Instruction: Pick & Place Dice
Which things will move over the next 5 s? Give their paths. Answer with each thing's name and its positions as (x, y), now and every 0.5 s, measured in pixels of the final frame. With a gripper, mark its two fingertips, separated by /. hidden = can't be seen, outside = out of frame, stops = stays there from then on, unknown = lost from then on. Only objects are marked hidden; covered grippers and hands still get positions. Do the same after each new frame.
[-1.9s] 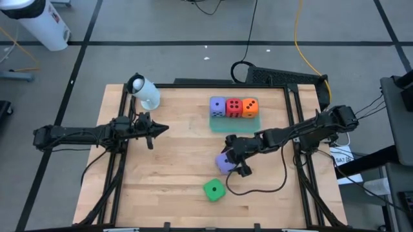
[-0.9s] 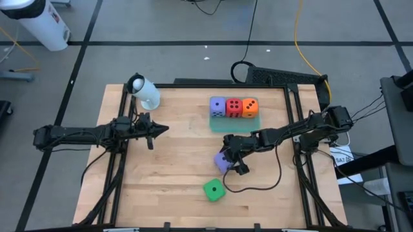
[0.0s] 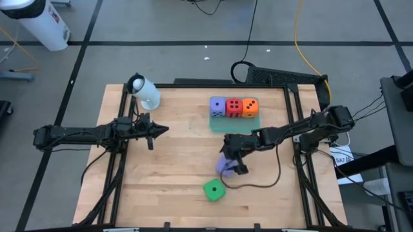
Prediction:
robot's right gripper: (225, 170)/(220, 153) (221, 167)/(219, 150) (226, 170)/(225, 152) (234, 175)/(231, 158) (230, 171)/(227, 154) (229, 173)/(225, 156) (228, 164)/(224, 147) (227, 160)/(224, 142) (226, 163)/(224, 146) (227, 165)/(225, 148) (227, 167)/(224, 151)

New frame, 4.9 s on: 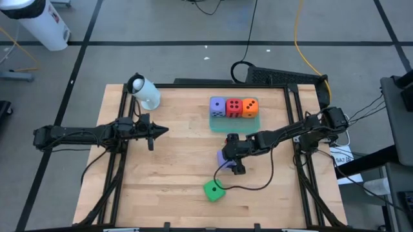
purple die: (226, 159) (225, 156) (230, 133) (233, 120) (233, 123) stops
robot's left gripper: (169, 129)/(169, 129) (169, 129)/(169, 130) (169, 129)/(169, 129) (169, 129)/(169, 130) (169, 130)/(169, 130) (173, 127)/(173, 127) (198, 120)/(198, 120) (225, 119)/(225, 119) (235, 125)/(235, 125) (230, 127)/(230, 127) (234, 125)/(234, 125)
robot's right gripper: (227, 167)/(224, 150) (225, 163)/(222, 148) (230, 127)/(231, 112) (233, 128)/(233, 114) (231, 131)/(230, 116) (230, 131)/(230, 116) (230, 133)/(229, 117) (229, 133)/(228, 117) (230, 133)/(229, 117) (231, 135)/(228, 119) (232, 130)/(231, 113)

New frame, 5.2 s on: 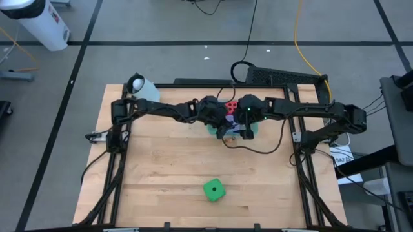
green die: (214, 189) (214, 189) (214, 189) (214, 189) (214, 189) (213, 189) (213, 190) (213, 189) (209, 184) (207, 178) (207, 172)
robot's left gripper: (234, 127)/(234, 127) (216, 129)/(216, 129) (188, 129)/(188, 129) (186, 131)/(186, 132) (185, 134)/(185, 135) (185, 134)/(185, 135) (185, 134)/(185, 135) (185, 138)/(185, 138) (185, 138)/(185, 139) (185, 142)/(185, 143) (185, 144)/(185, 145)
robot's right gripper: (233, 131)/(232, 115) (237, 131)/(236, 115) (232, 142)/(228, 126) (227, 175)/(220, 158) (219, 198)/(210, 180) (217, 199)/(208, 182) (219, 201)/(208, 184) (218, 198)/(209, 181) (214, 193)/(208, 175) (209, 178)/(207, 161) (209, 172)/(205, 154)

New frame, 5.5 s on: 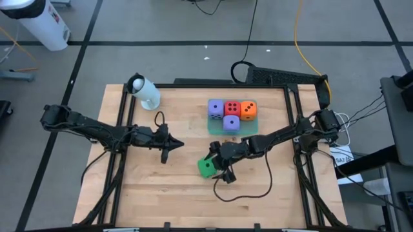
green die: (208, 167) (208, 166) (206, 165) (207, 169) (209, 172) (210, 177) (210, 177) (211, 172) (219, 149) (225, 124) (219, 115)
robot's right gripper: (211, 178)/(204, 160) (211, 174)/(205, 157) (209, 174)/(203, 157) (213, 179)/(206, 162) (215, 181)/(208, 164) (212, 186)/(204, 169) (213, 185)/(206, 168) (215, 185)/(208, 168) (216, 167)/(210, 150) (228, 126)/(230, 107) (216, 123)/(218, 106)

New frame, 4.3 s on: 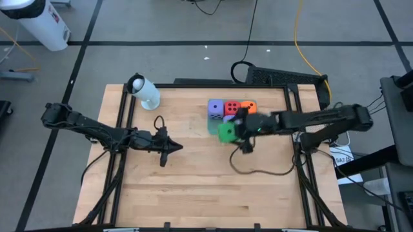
purple die: (232, 124) (232, 124) (232, 124) (232, 124) (232, 124) (232, 123) (233, 121) (234, 120) (235, 119) (236, 118) (239, 118)
green die: (227, 132) (222, 113) (215, 117) (214, 121) (215, 121) (216, 120) (217, 118) (219, 117) (219, 116) stops
robot's left gripper: (183, 147)/(183, 148) (183, 143)/(184, 144) (183, 143)/(184, 144) (184, 141)/(184, 142) (185, 140)/(185, 140) (187, 131)/(187, 131) (186, 129)/(187, 130) (187, 130)/(187, 130) (187, 130)/(187, 131) stops
robot's right gripper: (228, 141)/(227, 122) (221, 121)/(223, 104) (214, 124)/(215, 108) (214, 129)/(215, 113) (217, 129)/(219, 114) (222, 131)/(224, 116) (226, 131)/(227, 116) (226, 131)/(228, 116) (228, 130)/(230, 117) (230, 128)/(232, 115) (229, 126)/(231, 113)

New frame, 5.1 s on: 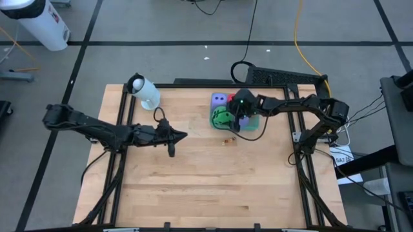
purple die: (240, 119) (243, 119) (243, 119) (243, 119) (243, 119) (244, 120) (249, 125) (250, 127) (248, 125) (248, 121) (248, 121)
green die: (223, 117) (223, 118) (224, 118) (226, 118) (227, 118) (227, 118) (228, 119) (230, 122) (228, 122) stops
teal tray: (235, 112) (235, 112) (235, 112) (235, 112) (235, 112) (237, 113) (243, 115) (243, 118) (241, 116) stops
purple die: (219, 103) (219, 103) (220, 103) (220, 103) (220, 103) (222, 103) (230, 103) (228, 107) (225, 106) stops
orange die: (250, 106) (250, 106) (250, 106) (250, 106) (250, 106) (252, 108) (260, 113) (260, 114) (257, 112) (255, 107) (255, 107)
robot's left gripper: (188, 134)/(188, 134) (202, 128)/(202, 128) (222, 122)/(222, 122) (226, 118)/(226, 118) (224, 119)/(224, 119) (221, 120)/(221, 120) (220, 119)/(221, 119) (227, 117)/(227, 118) (227, 120)/(227, 120) (225, 122)/(225, 122) (223, 117)/(223, 117)
robot's right gripper: (227, 125)/(229, 112) (225, 126)/(226, 111) (224, 126)/(226, 111) (225, 127)/(226, 112) (225, 127)/(225, 112) (225, 128)/(225, 112) (226, 128)/(226, 112) (227, 129)/(227, 115) (225, 128)/(224, 113) (222, 129)/(220, 114) (225, 124)/(226, 108)

